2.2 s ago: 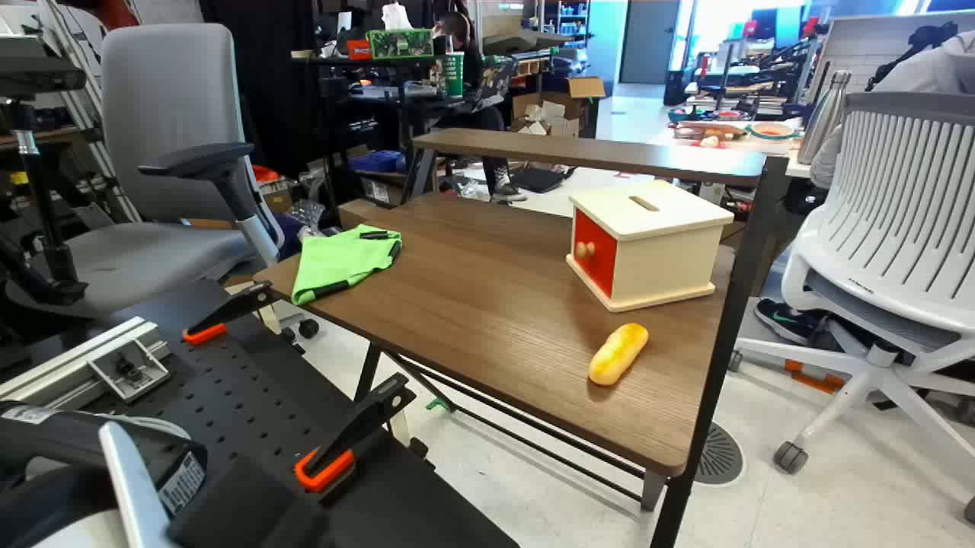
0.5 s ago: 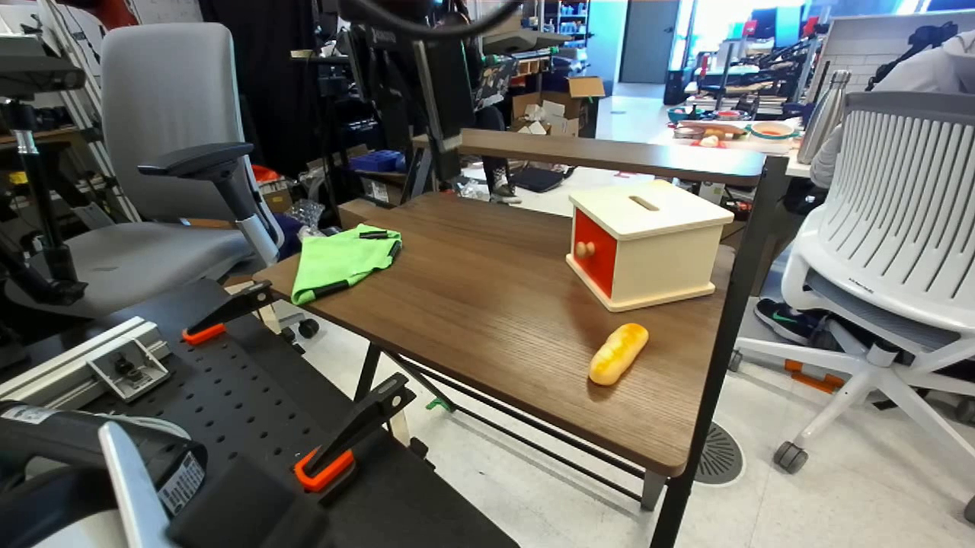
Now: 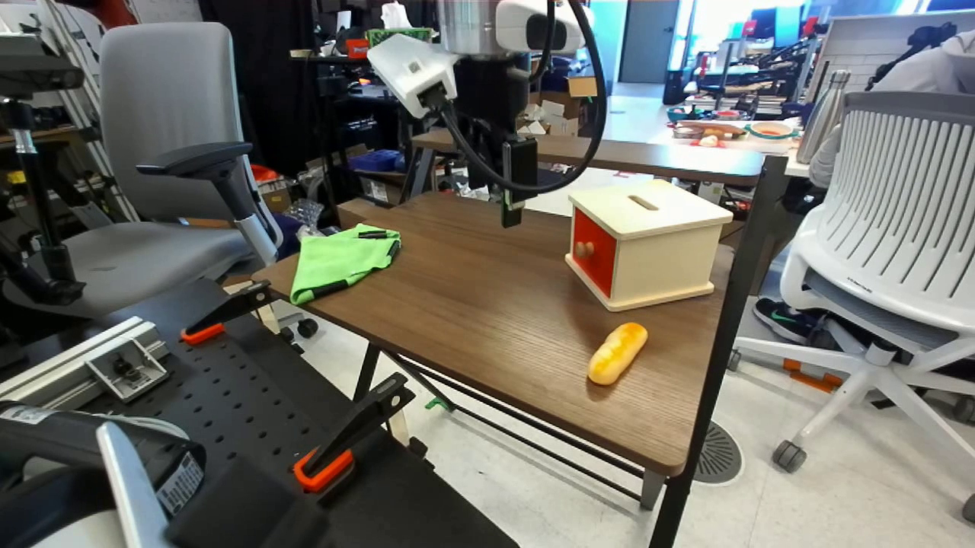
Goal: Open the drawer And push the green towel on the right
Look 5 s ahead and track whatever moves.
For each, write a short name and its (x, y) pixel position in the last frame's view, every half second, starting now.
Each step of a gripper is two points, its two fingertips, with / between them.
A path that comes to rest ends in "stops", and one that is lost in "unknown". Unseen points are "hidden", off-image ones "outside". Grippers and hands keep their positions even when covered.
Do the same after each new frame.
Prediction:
wooden drawer with red front: (626, 248) (626, 248) (626, 248) (626, 248) (626, 248) (619, 249) (590, 256) (562, 263) stops
gripper: (511, 224)/(479, 190) (551, 250)/(523, 215) (580, 263)/(550, 231) (586, 267)/(563, 244) (583, 266)/(574, 257) (581, 266)/(571, 258) (539, 274)/(530, 265) (504, 279)/(490, 265) (505, 276)/(474, 243) (474, 253)/(433, 226) (456, 253)/(413, 232)

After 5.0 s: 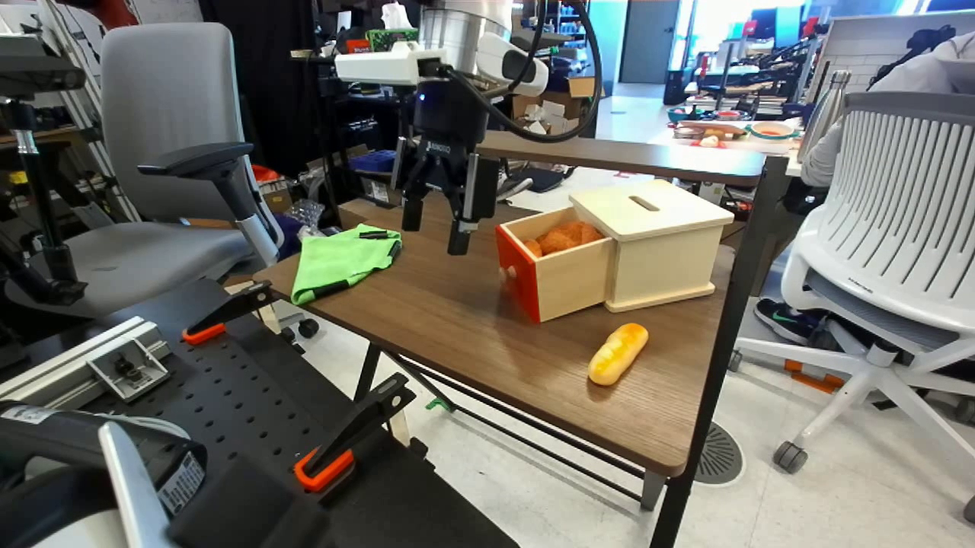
green towel: (344, 260) (344, 260) (344, 260) (344, 260) (344, 260) (344, 260) (345, 260) (351, 259) (366, 258) (406, 254) (447, 250)
gripper: (456, 253)/(413, 232) (458, 254)/(414, 233) (441, 265)/(394, 253) (403, 257)/(357, 256) (389, 241)/(340, 241) (371, 244)/(318, 240) (369, 255)/(317, 250) (380, 260)/(330, 255) (399, 258)/(352, 252) (443, 255)/(399, 249) (479, 263)/(438, 256)

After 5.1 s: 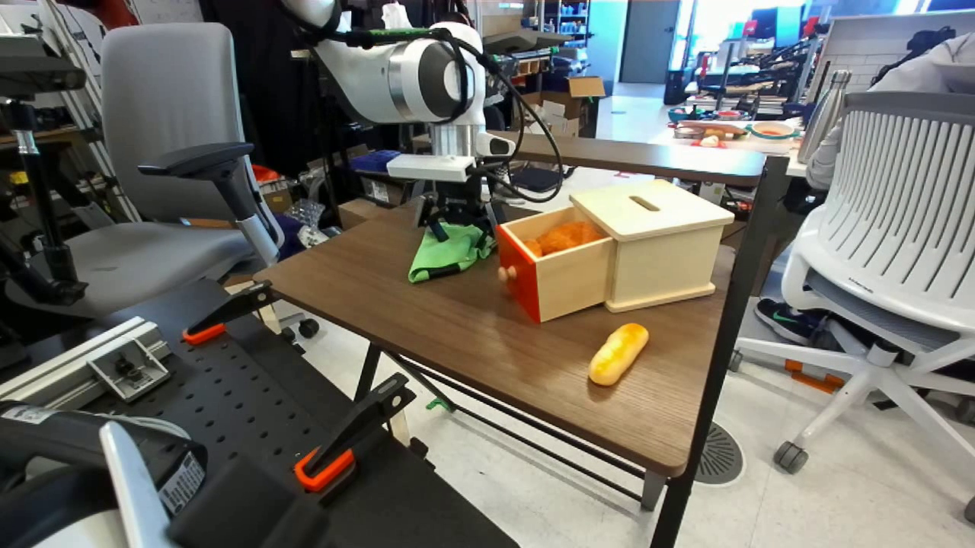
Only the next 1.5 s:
green towel: (452, 250) (476, 245) (478, 242) (463, 237)
gripper: (483, 262)/(442, 256) (511, 260)/(472, 253) (513, 257)/(476, 250) (484, 224)/(449, 221)

